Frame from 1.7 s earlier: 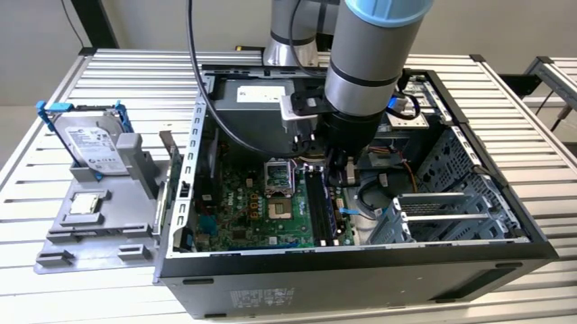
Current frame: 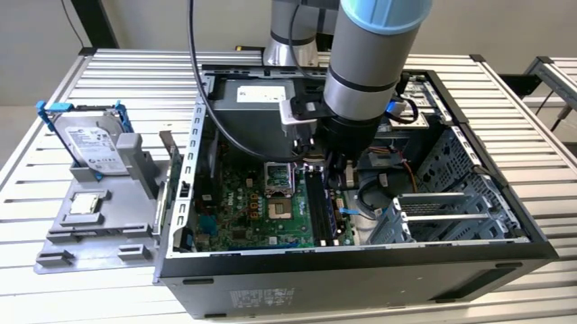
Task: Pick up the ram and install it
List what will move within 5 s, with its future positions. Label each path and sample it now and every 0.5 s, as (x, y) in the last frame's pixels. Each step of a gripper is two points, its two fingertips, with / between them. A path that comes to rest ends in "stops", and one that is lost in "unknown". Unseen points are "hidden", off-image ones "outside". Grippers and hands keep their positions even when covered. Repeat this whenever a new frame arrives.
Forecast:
gripper: (329, 184)/(329, 184) (330, 188)/(330, 188) (330, 190)/(330, 190) (330, 191)/(330, 191) (329, 193)/(329, 193) (329, 196)/(329, 196) (328, 196)/(328, 196) (330, 191)/(330, 191) stops

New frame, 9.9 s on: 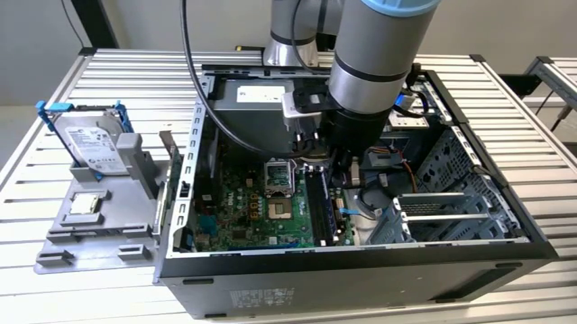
gripper: (332, 183)/(332, 183) (332, 183)/(332, 183) (332, 183)/(332, 183) (334, 180)/(334, 180) (335, 176)/(335, 176) (334, 175)/(334, 175) (330, 172)/(330, 172) (321, 166)/(321, 166) (309, 155)/(309, 155) (293, 140)/(293, 140) (275, 121)/(275, 121)

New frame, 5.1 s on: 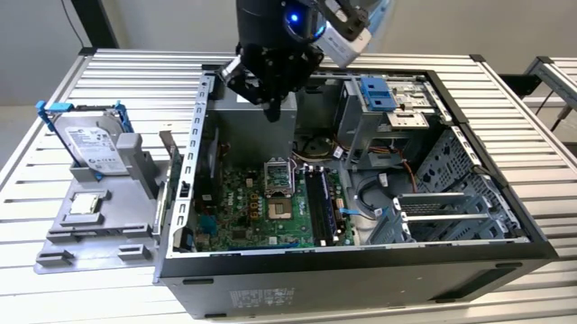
RAM stick: (329, 204) (329, 204) (329, 204) (329, 204) (329, 204) (269, 218) (209, 231) (149, 245) (89, 258) stops
gripper: (273, 118)/(273, 118) (261, 102)/(261, 102) (253, 91)/(253, 91) (249, 84)/(249, 84) stops

